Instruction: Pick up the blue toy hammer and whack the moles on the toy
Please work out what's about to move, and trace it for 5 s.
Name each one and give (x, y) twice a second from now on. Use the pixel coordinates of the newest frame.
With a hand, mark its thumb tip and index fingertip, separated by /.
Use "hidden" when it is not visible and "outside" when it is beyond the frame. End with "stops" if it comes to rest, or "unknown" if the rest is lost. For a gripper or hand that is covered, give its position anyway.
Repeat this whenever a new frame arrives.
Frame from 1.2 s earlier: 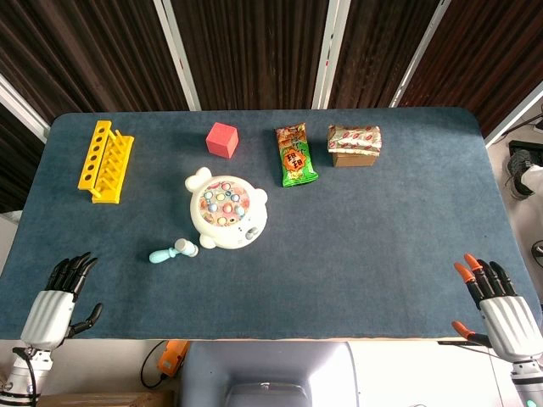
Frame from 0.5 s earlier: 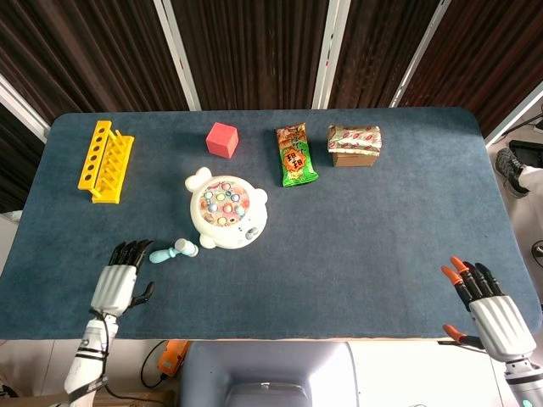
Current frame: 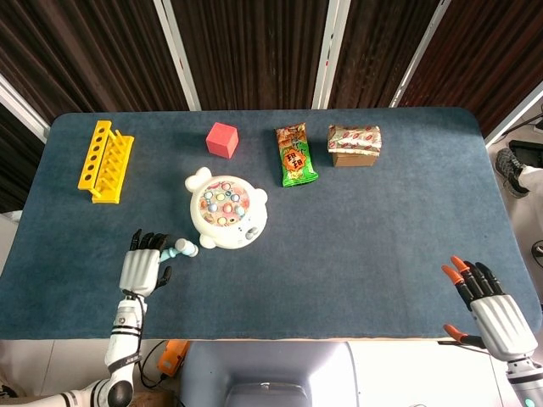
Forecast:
light blue toy hammer: (175, 251) (175, 251) (175, 251) (175, 251) (175, 251) (175, 250) (176, 250) (174, 249) (173, 247) (171, 241) (171, 222)
left robot hand: (169, 267)/(167, 237) (176, 262)/(176, 236) (179, 260)/(179, 236) (178, 258)/(178, 234) (179, 257)/(179, 234) (179, 256)/(179, 235) (180, 255)/(179, 236) (178, 253)/(176, 235) (177, 251)/(173, 233) (174, 244)/(169, 226) (175, 226)/(170, 207)

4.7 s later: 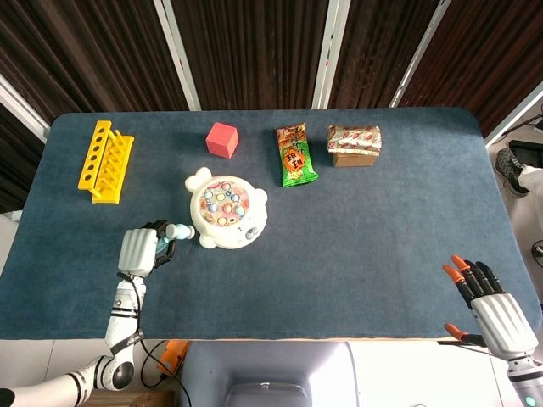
light blue toy hammer: (170, 237) (172, 211) (199, 204) (201, 206) (205, 207) (212, 207) (211, 213) (192, 228) (165, 247) (165, 251) (164, 253)
left robot hand: (173, 241)/(167, 223) (176, 216)/(171, 197) (201, 209)/(197, 189) (203, 212)/(199, 191) (207, 213)/(204, 192) (213, 214)/(211, 193) (212, 219)/(210, 198) (193, 233)/(192, 212) (166, 251)/(166, 232) (166, 255)/(167, 237) (165, 257)/(168, 236)

